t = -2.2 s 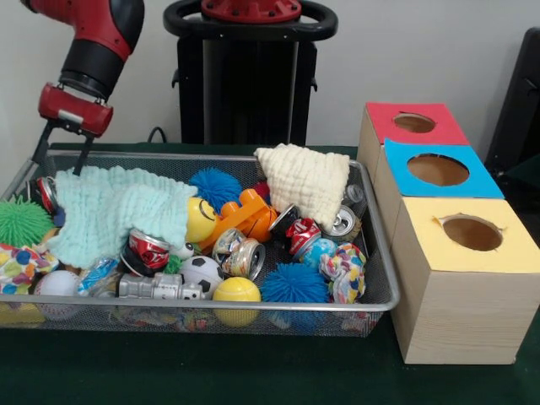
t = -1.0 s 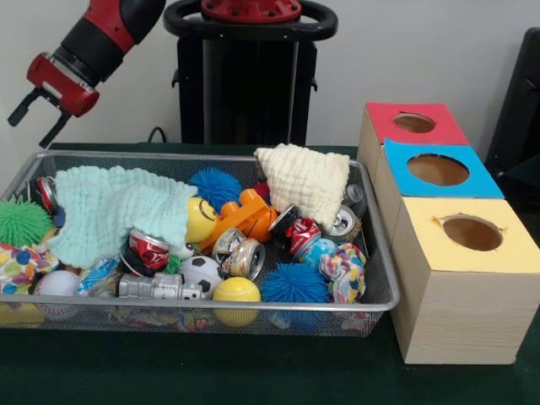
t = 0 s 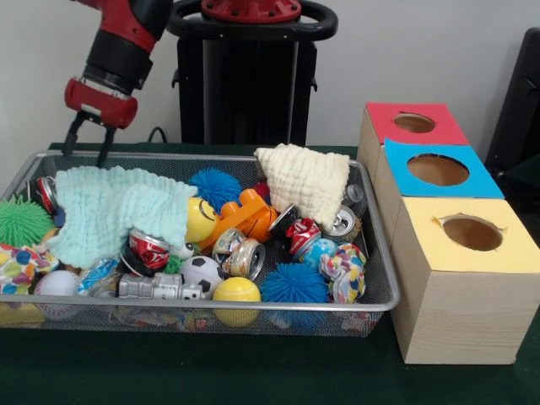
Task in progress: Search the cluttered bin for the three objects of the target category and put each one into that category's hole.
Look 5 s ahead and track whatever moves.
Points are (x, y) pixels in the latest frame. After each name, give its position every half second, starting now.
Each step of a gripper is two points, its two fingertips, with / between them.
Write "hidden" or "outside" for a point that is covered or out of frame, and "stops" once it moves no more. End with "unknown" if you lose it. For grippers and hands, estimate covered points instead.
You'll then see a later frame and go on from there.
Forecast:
gripper: (92, 164)/(69, 154) (121, 172)/(96, 168) (135, 176)/(110, 173) (136, 177)/(110, 173) (133, 184)/(107, 179) (129, 202)/(103, 198) (127, 212)/(101, 207) (114, 208)/(114, 208) (102, 207)/(102, 207) (93, 199)/(93, 199) (68, 156)/(68, 156)

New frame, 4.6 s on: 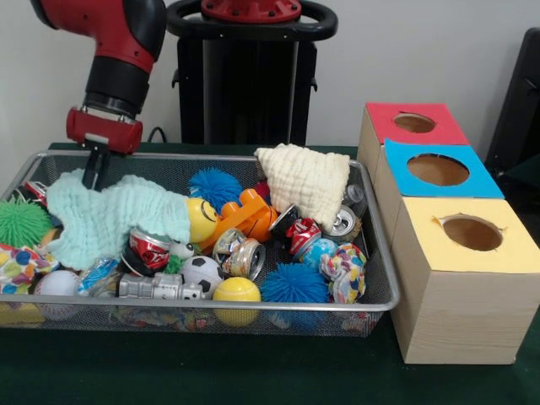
gripper: (88, 191)/(88, 191) (67, 151)/(67, 151) (87, 136)/(87, 136) (104, 155)/(104, 155) (132, 171)/(117, 165) (131, 168)/(106, 158) (120, 163)/(95, 152) (103, 162)/(78, 152) (90, 164)/(65, 154) (90, 167)/(64, 159) (120, 180)/(94, 173)

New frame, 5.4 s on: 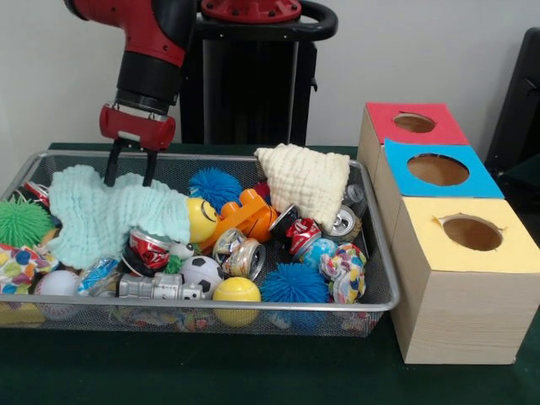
mint green cloth: (112, 213) (112, 213) (112, 214) (112, 215) (113, 214) (115, 212) (119, 207) (126, 195) (152, 177) (187, 154) (206, 121)
gripper: (136, 192)/(110, 185) (136, 193)/(110, 186) (136, 204)/(110, 198) (130, 210)/(104, 205) (115, 214)/(115, 214) (118, 217)/(118, 217) (132, 185)/(132, 185) (119, 142)/(119, 142) (144, 116)/(144, 116) (198, 79)/(198, 79) (204, 48)/(204, 48)

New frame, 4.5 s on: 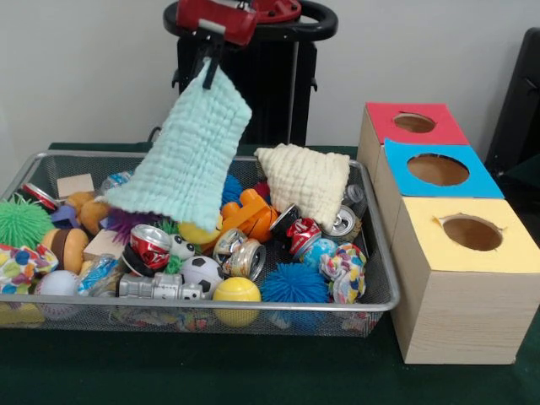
mint green cloth: (187, 154) (208, 117) (207, 127) (200, 148) (206, 146) (215, 144) (218, 150) (219, 157) stops
gripper: (194, 84)/(194, 84) (205, 48)/(205, 48) (196, 69)/(196, 69) (198, 96)/(198, 96) (209, 95)/(209, 95) (230, 90)/(230, 90) (242, 103)/(242, 103) (243, 123)/(243, 123) (243, 127)/(243, 127) (249, 128)/(249, 128) (247, 128)/(247, 128)

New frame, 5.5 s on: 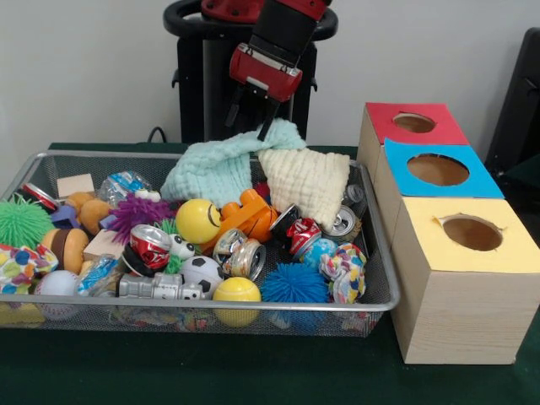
gripper: (243, 130)/(237, 126) (249, 134)/(225, 122) (248, 135)/(225, 123) (228, 140)/(205, 129) (216, 143)/(193, 131) (216, 142)/(193, 131) (208, 136)/(184, 126) (204, 125)/(179, 115) (199, 112)/(173, 101) (191, 117)/(166, 106) (181, 117)/(157, 108)

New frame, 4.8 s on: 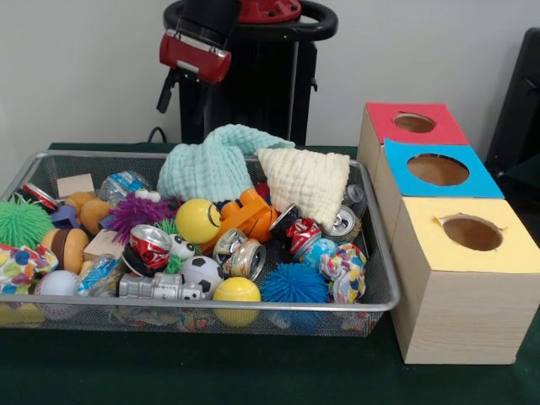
gripper: (185, 119)/(161, 109) (176, 115)/(152, 106) (169, 112)/(145, 103) (173, 116)/(149, 112) (173, 118)/(149, 117) (153, 117)/(129, 115) (130, 124)/(104, 122) (108, 133)/(82, 131) (104, 137)/(77, 135) (92, 142)/(64, 140) (82, 145)/(55, 142)

